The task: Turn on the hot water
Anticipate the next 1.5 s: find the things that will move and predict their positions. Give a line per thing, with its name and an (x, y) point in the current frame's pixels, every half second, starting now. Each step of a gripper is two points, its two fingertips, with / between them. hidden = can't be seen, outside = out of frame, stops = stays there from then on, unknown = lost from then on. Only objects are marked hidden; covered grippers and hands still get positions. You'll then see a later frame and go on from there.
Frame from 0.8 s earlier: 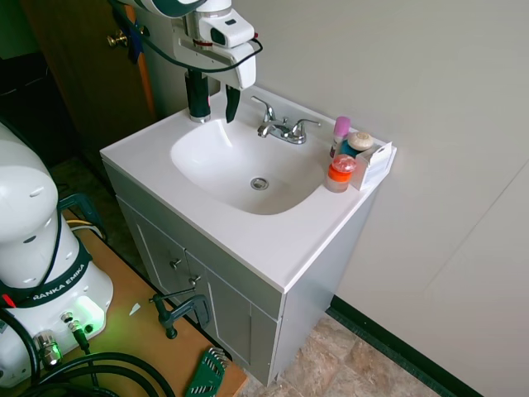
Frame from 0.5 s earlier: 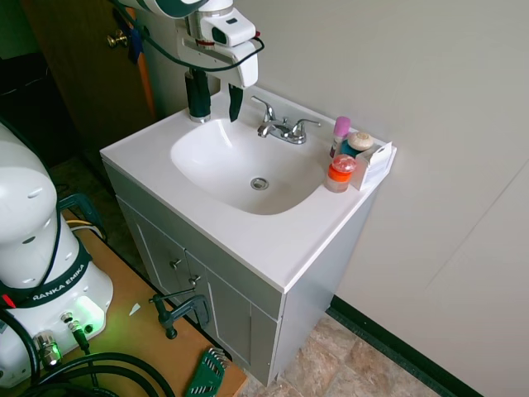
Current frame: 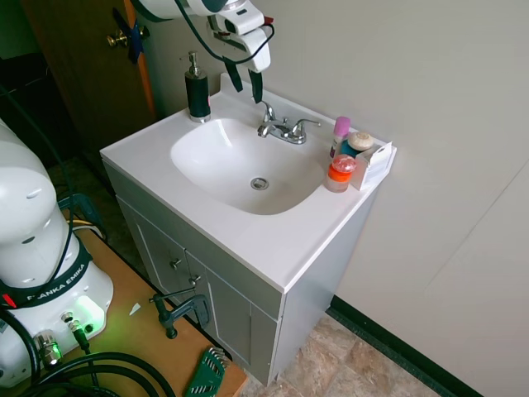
gripper: (256, 101)/(238, 90) (272, 100)/(257, 90) (280, 104)/(265, 95) (276, 117)/(262, 108)

